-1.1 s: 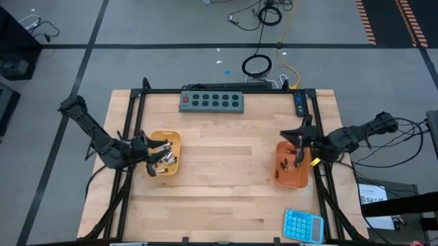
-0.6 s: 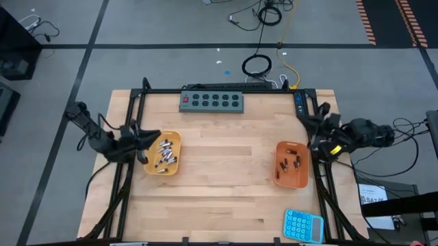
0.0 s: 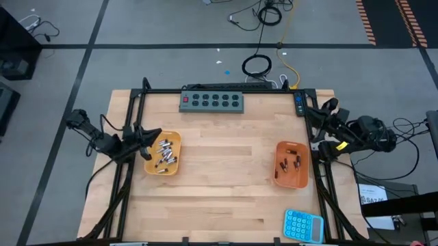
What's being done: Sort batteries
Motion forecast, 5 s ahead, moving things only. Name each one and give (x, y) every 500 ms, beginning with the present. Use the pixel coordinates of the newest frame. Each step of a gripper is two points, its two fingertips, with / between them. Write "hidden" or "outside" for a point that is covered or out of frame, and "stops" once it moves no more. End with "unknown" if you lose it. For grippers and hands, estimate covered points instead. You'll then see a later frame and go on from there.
robot's right gripper: (304, 107)/(304, 107) (307, 105)/(307, 105) (300, 114)/(300, 114) (305, 109)/(305, 109) (298, 103)/(298, 103) (287, 108)/(287, 108) stops

